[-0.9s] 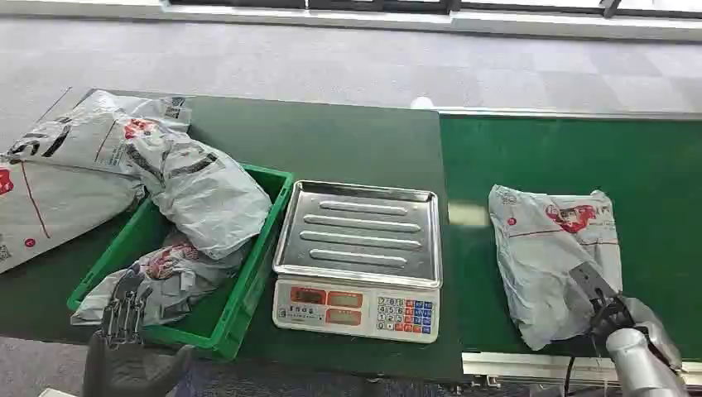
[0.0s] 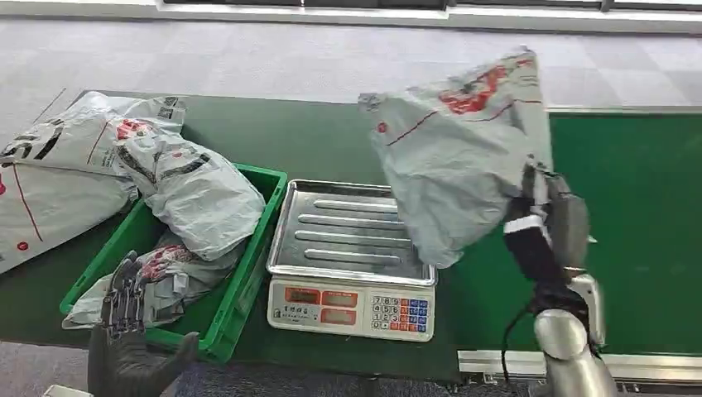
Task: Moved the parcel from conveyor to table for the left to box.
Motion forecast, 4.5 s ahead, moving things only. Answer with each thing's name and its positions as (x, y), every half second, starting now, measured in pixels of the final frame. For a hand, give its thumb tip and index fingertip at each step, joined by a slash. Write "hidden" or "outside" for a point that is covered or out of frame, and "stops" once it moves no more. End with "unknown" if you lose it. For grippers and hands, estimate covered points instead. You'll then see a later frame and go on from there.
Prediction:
white plastic SF parcel: (463, 150) (332, 225) (332, 227) (353, 237) (366, 241) (370, 233) (356, 203) (343, 173) (235, 149) (171, 181)
left robot hand: (193, 336)/(140, 268) (194, 332)/(140, 265) (209, 336)/(151, 253) (250, 278)/(194, 190) (347, 245)/(322, 170) (393, 267)/(390, 224) (366, 233)/(355, 197) (340, 199)/(321, 171) (267, 169)/(244, 147) (221, 193)/(195, 177)
right robot hand: (517, 184)/(530, 162) (367, 203)/(384, 180) (363, 214)/(382, 178) (416, 241)/(456, 177) (532, 242)/(639, 202) (552, 258)/(677, 245) (552, 259)/(677, 249) (553, 261)/(677, 254) (556, 263)/(677, 257) (550, 264)/(667, 254)

